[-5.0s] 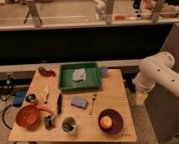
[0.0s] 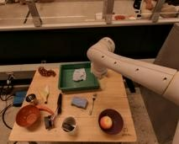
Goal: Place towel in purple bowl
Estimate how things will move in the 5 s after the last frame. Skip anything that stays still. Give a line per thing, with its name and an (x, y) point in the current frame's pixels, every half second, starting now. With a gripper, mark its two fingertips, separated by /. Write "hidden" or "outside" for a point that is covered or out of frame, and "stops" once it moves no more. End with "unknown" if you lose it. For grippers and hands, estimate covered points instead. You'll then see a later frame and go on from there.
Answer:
robot's right gripper: (103, 88)/(91, 73) (100, 87)/(88, 73) (98, 87)/(85, 74) (99, 87)/(86, 74) (97, 86)/(85, 74) (94, 85)/(81, 74) (93, 84)/(81, 74) (92, 83)/(82, 74) (91, 79)/(87, 76) (93, 77)/(92, 76) (96, 78)/(91, 73)

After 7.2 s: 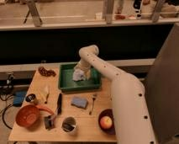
small pale gray towel: (79, 75) (79, 75) (81, 75) (82, 75) (83, 75) (84, 75) (85, 75) (86, 76) (86, 77) (87, 77) (88, 78)
robot's right gripper: (86, 79)/(74, 70) (85, 80)/(70, 75) (86, 81)/(71, 77) (83, 82)/(76, 79) (80, 81)/(78, 80) (81, 79)/(79, 78) (86, 79)/(78, 76) (88, 79)/(80, 76) (89, 78)/(84, 76) (94, 81)/(81, 76) (95, 79)/(81, 71)

